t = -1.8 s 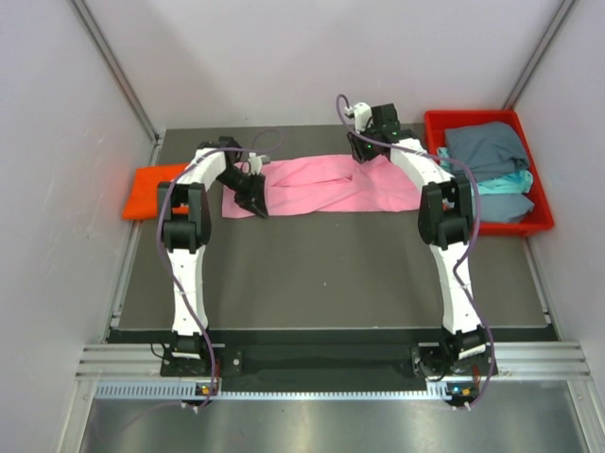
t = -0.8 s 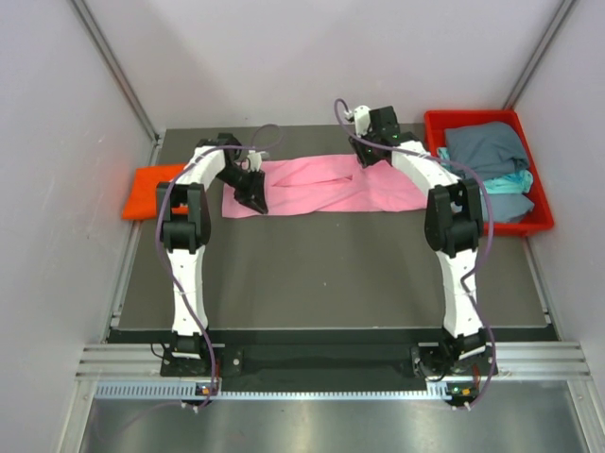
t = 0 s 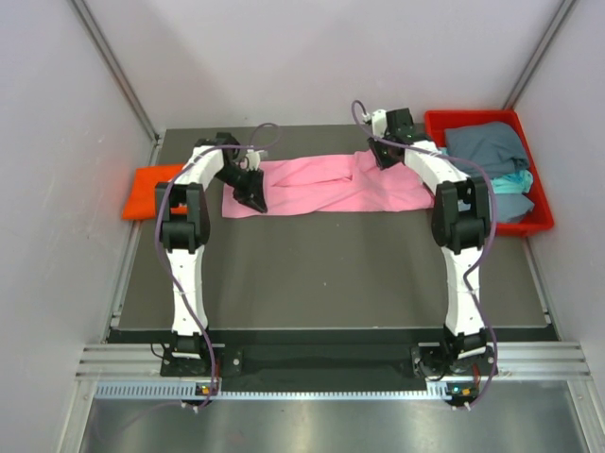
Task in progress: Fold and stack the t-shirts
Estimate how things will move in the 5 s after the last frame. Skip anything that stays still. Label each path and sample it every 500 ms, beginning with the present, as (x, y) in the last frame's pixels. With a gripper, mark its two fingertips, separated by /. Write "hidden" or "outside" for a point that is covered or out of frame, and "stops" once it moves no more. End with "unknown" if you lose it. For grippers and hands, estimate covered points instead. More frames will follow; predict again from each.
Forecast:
robot's left gripper: (264, 211)/(267, 211) (264, 215)/(266, 215) (260, 207)/(265, 207) (215, 190)/(236, 183) (219, 201)/(236, 192) (228, 207)/(230, 206) (232, 212)/(232, 212) (232, 214)/(232, 214) (229, 216)/(229, 216) (223, 219)/(223, 219) (225, 228)/(225, 228)
robot's right gripper: (378, 165)/(383, 162) (371, 162)/(377, 159) (350, 154)/(364, 146) (372, 166)/(394, 161) (366, 189)/(385, 186) (366, 183)/(384, 182) (366, 182)/(385, 181) (375, 179)/(395, 178) (398, 172)/(418, 171) (401, 175)/(414, 174) (407, 169)/(407, 169)

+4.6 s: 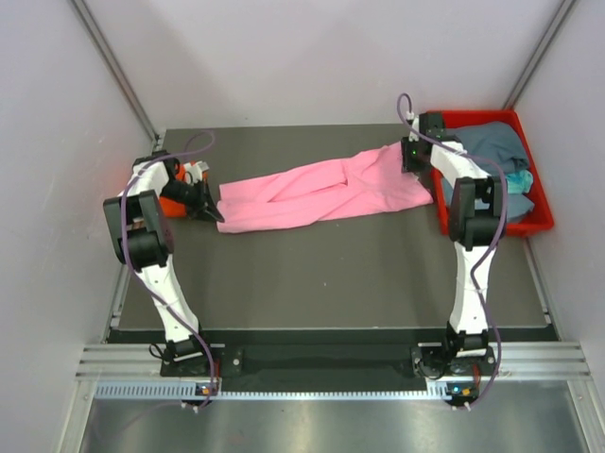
pink t-shirt: (326, 189) (325, 191) (325, 193) (324, 194) (324, 194) (324, 194) (324, 194) (322, 194) (318, 195) (314, 196) (310, 195)
robot's left gripper: (223, 221)/(223, 221) (224, 229)/(224, 229) (216, 231)/(228, 225) (202, 189)/(215, 185) (209, 194)/(220, 191) (215, 195)/(225, 192) (226, 195)/(226, 195) (225, 195)/(225, 195) (222, 197)/(222, 197) (215, 201)/(215, 201) (214, 206)/(214, 206)
robot's right gripper: (404, 171)/(412, 171) (407, 169)/(407, 169) (406, 165)/(409, 165) (408, 161)/(420, 161) (400, 217)/(412, 218) (400, 215)/(413, 217) (402, 213)/(415, 214) (400, 203)/(413, 209) (405, 202)/(406, 202) (404, 189)/(404, 189) (400, 179)/(400, 179)

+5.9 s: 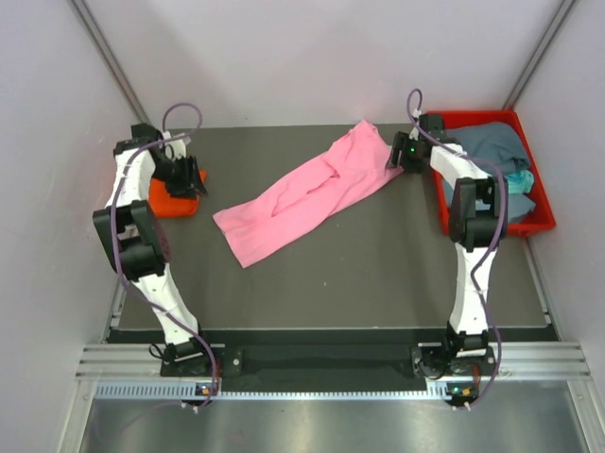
pink t-shirt: (311, 193) (311, 193) (311, 193) (311, 193) (311, 193) (311, 193) (311, 194) (314, 195) (319, 199) (321, 203) (321, 206)
robot's left gripper: (199, 198)/(209, 195) (257, 214)/(262, 214) (265, 232)/(274, 232) (253, 244)/(265, 247) (256, 259)/(256, 259) (251, 263)/(263, 269) (244, 254)/(253, 261) (243, 265)/(245, 267) (253, 276)/(253, 276) (272, 292)/(272, 292) (278, 294)/(278, 294)
robot's right gripper: (387, 167)/(404, 171) (385, 148)/(402, 152) (382, 159)/(399, 163) (382, 161)/(399, 165) (382, 160)/(399, 165) (382, 157)/(397, 161) (380, 158)/(395, 161) (378, 158)/(395, 161) (384, 159)/(401, 162) (391, 164)/(408, 167) (392, 167)/(399, 169)

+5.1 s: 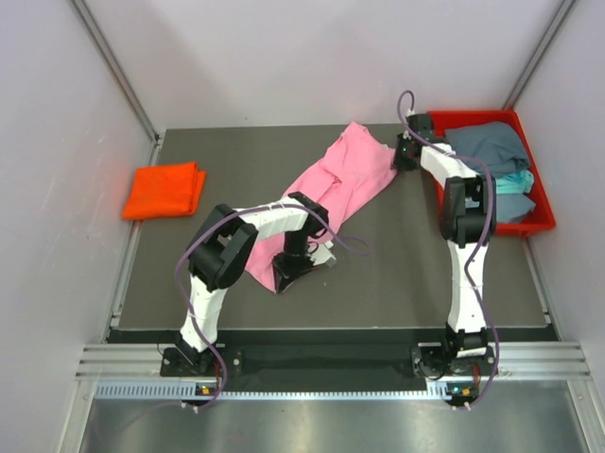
pink t-shirt: (321, 207) (327, 209) (336, 211) (339, 212) (339, 212) (339, 212) (339, 212) (339, 212) (339, 212) (341, 213) (346, 213)
robot's left gripper: (279, 293)/(279, 293) (307, 298)/(307, 298) (339, 304)/(339, 304) (352, 301)/(352, 301) (352, 286)/(354, 300) (308, 238)/(320, 253) (287, 253)/(302, 252) (288, 273)/(302, 266) (294, 276)/(301, 272) (300, 278)/(300, 278) (319, 288)/(319, 288)
robot's right gripper: (393, 167)/(396, 168) (387, 154)/(388, 155) (380, 147)/(382, 148) (376, 141)/(378, 141) (373, 141)/(391, 149) (404, 171)/(419, 183) (372, 257)/(385, 268) (356, 280)/(368, 291) (344, 281)/(354, 288) (353, 286)/(353, 286) (368, 291)/(368, 291)

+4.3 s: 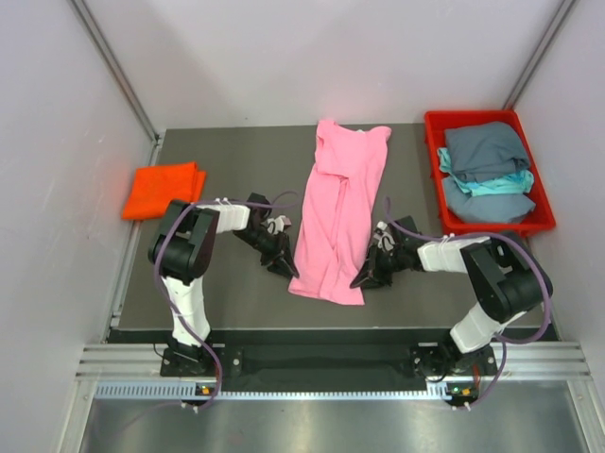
pink t-shirt: (339, 212) (345, 214) (347, 211) (348, 200) (347, 184) (346, 180) stops
robot's left gripper: (297, 277)/(299, 276) (314, 284)/(314, 284) (319, 287)/(319, 287) (319, 250)/(319, 250) (321, 205)/(321, 205) (317, 179)/(317, 179) (318, 177)/(318, 177) (304, 171)/(317, 171) (294, 217)/(307, 209) (304, 220)/(315, 210) (312, 220)/(321, 212)
robot's right gripper: (351, 285)/(352, 286) (360, 284)/(360, 284) (374, 287)/(374, 287) (372, 237)/(372, 237) (375, 203)/(375, 203) (370, 181)/(370, 181) (368, 172)/(368, 172) (373, 167)/(387, 173) (384, 209)/(397, 218) (377, 216)/(387, 225) (367, 214)/(376, 221)

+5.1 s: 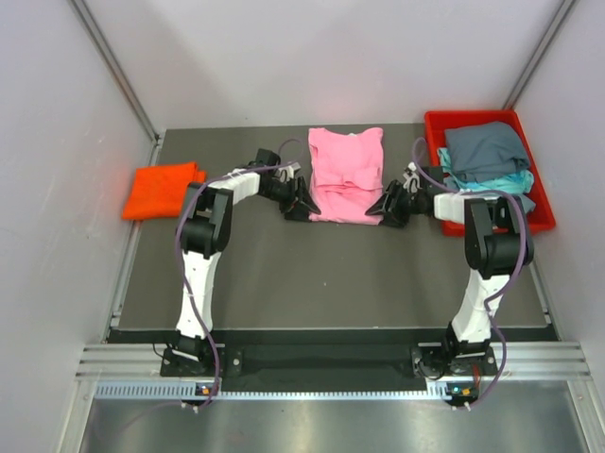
robot's left gripper: (313, 220)/(321, 213) (317, 217)/(317, 217) (318, 185)/(318, 185) (315, 201)/(315, 201) (319, 200)/(319, 200) (321, 177)/(321, 177) (322, 164)/(322, 164) (308, 153)/(320, 152) (288, 157)/(303, 149) (291, 185)/(303, 174) (307, 188)/(317, 176)
robot's right gripper: (367, 213)/(375, 221) (370, 219)/(370, 220) (378, 183)/(378, 183) (386, 202)/(386, 202) (386, 209)/(386, 209) (382, 173)/(382, 173) (378, 166)/(378, 166) (368, 151)/(378, 156) (371, 129)/(384, 133) (357, 165)/(370, 170) (357, 175)/(371, 180)

